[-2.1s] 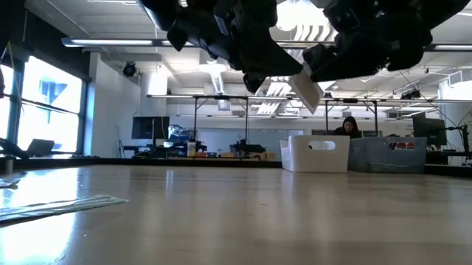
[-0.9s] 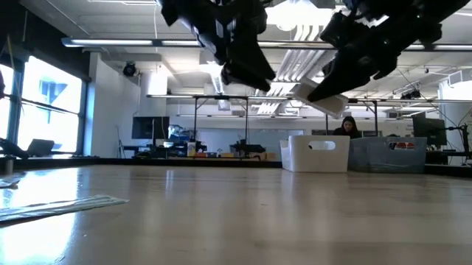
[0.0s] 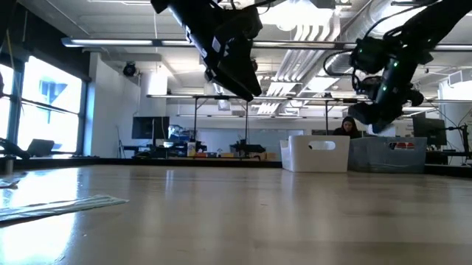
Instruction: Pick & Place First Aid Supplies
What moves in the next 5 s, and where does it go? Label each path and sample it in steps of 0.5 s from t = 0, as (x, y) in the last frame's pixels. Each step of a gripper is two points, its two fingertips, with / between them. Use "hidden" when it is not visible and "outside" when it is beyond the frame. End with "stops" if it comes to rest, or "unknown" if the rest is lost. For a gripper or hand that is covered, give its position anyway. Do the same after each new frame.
white gauze packet: (381, 129) (386, 146) (387, 158) (383, 164) stops
white gauze packet: (3, 183) (3, 183) (3, 183) (3, 183) (3, 183) (3, 183) (3, 183) (12, 183) (18, 183) stops
robot's left gripper: (252, 100)/(260, 95) (250, 103)/(258, 99) (251, 102)/(260, 98) (219, 99)/(226, 94) (92, 138)/(99, 138) (19, 152)/(31, 154) (6, 182)/(16, 189) (28, 184)/(29, 184) (126, 129)/(126, 129) (63, 146)/(64, 147) (37, 180)/(44, 183)
robot's right gripper: (375, 131)/(375, 131) (377, 146)/(377, 145) (366, 141)/(372, 138) (336, 104)/(340, 105) (300, 50)/(299, 54) (296, 65)/(294, 69) (297, 66)/(295, 71) (297, 67)/(295, 71) (304, 37)/(297, 44) (302, 38)/(296, 44) (302, 43)/(297, 48)

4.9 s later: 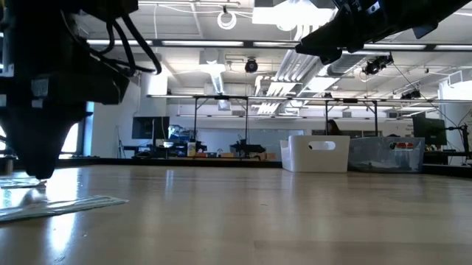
white gauze packet: (21, 183) (23, 182) (28, 181) (82, 167) (171, 145) (260, 122) (289, 118) (303, 118) (345, 115) (379, 129) (383, 153)
robot's left gripper: (37, 173)/(44, 176) (40, 179)/(47, 182) (47, 186)/(54, 188) (59, 193)/(59, 193) (208, 123)/(208, 123) (260, 124)/(260, 124) (274, 109)/(274, 109) (273, 106)/(274, 102) (241, 97)/(248, 91) (243, 99)/(250, 94) (242, 101)/(249, 96)
robot's right gripper: (302, 43)/(297, 48) (302, 43)/(297, 49) (300, 46)/(295, 51) (299, 45)/(294, 50) (293, 59)/(284, 62) (286, 99)/(274, 95) (283, 120)/(277, 117) (286, 124)/(286, 124) (352, 101)/(352, 101) (381, 133)/(381, 133) (369, 141)/(373, 139)

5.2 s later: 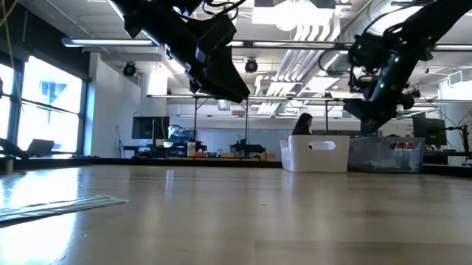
long wrapped bandage: (53, 208) (53, 208) (53, 208) (53, 208) (53, 208) (54, 205) (143, 160) (234, 114) (250, 105) (266, 96) (287, 91)
robot's left gripper: (243, 101)/(249, 96) (235, 95)/(238, 82) (178, 165)/(183, 148) (37, 158)/(44, 134) (111, 169)/(112, 165) (99, 201)/(99, 203) (151, 155)/(151, 155) (241, 92)/(241, 92) (270, 74)/(270, 74) (273, 65)/(273, 65) (251, 57)/(260, 54)
robot's right gripper: (364, 136)/(369, 134) (321, 74)/(322, 77) (315, 60)/(312, 64) (313, 58)/(310, 60) (310, 55)/(308, 56) (310, 55)/(308, 57) (300, 60)/(295, 63) (277, 94)/(274, 97) (274, 92)/(271, 97) (273, 90)/(273, 90) (283, 104)/(283, 104)

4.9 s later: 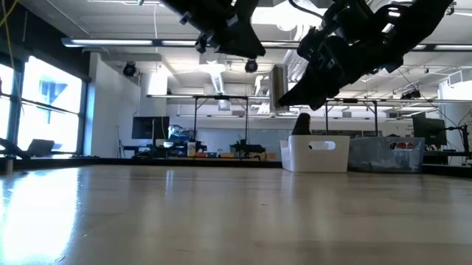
long wrapped bandage: (279, 88) (318, 103) (357, 118) (368, 147) (372, 159) stops
robot's left gripper: (258, 56)/(265, 54) (229, 76)/(239, 76) (231, 81)/(241, 82) (232, 82)/(242, 81) (232, 82)/(242, 82) (232, 82)/(242, 81) (218, 79)/(227, 80) (56, 90)/(51, 81) outside outside outside
robot's right gripper: (279, 102)/(279, 102) (343, 102)/(343, 102) (372, 125)/(372, 125) (378, 152)/(378, 152) (376, 149)/(381, 148) (365, 118)/(370, 118) (356, 121)/(360, 121) (277, 50)/(277, 52) (257, 65)/(257, 66) (253, 63)/(253, 65) (255, 68)/(256, 70)

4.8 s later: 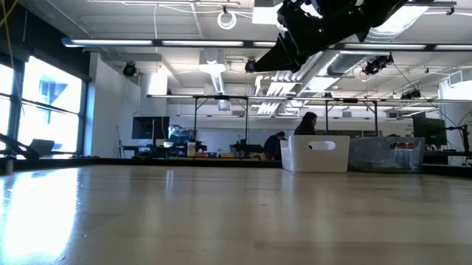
small square wipe packet: hidden hidden (43, 183) (43, 183) (43, 183) (50, 182) (97, 163) (186, 110) (215, 89) (227, 90) (239, 93)
robot's left gripper: outside outside (27, 155)/(20, 143) (20, 163)/(27, 158) (15, 183)/(28, 178) (38, 179)/(41, 178) (82, 157)/(82, 157) (177, 100)/(177, 100) (201, 86)/(201, 86) (224, 84)/(224, 84) (227, 89)/(227, 89)
robot's right gripper: (254, 66)/(255, 68) (256, 69)/(256, 70) (253, 63)/(253, 64) (254, 65)/(254, 67) (254, 66)/(255, 67) (254, 66)/(255, 67) (254, 65)/(254, 66) (251, 70)/(249, 73) (247, 79)/(247, 82) (231, 74)/(232, 77) (241, 79)/(239, 81)

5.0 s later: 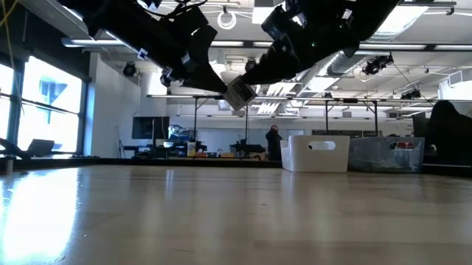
small square wipe packet: (239, 93) (243, 86) (244, 87) (245, 87) (258, 80) (312, 111) (303, 130) (305, 136) hidden hidden hidden
robot's left gripper: (227, 89)/(227, 89) (233, 83)/(233, 83) (232, 84)/(232, 84) (232, 84)/(232, 84) (219, 77)/(225, 73) (207, 84)/(214, 79) stops
robot's right gripper: (241, 79)/(239, 81) (244, 83)/(241, 86) (244, 82)/(241, 86) (244, 88)/(244, 89) (256, 82)/(256, 82) (311, 111)/(311, 111) (306, 129)/(306, 129) (308, 120)/(308, 120) (301, 143)/(301, 143) (306, 150)/(307, 150) (310, 128)/(313, 127)

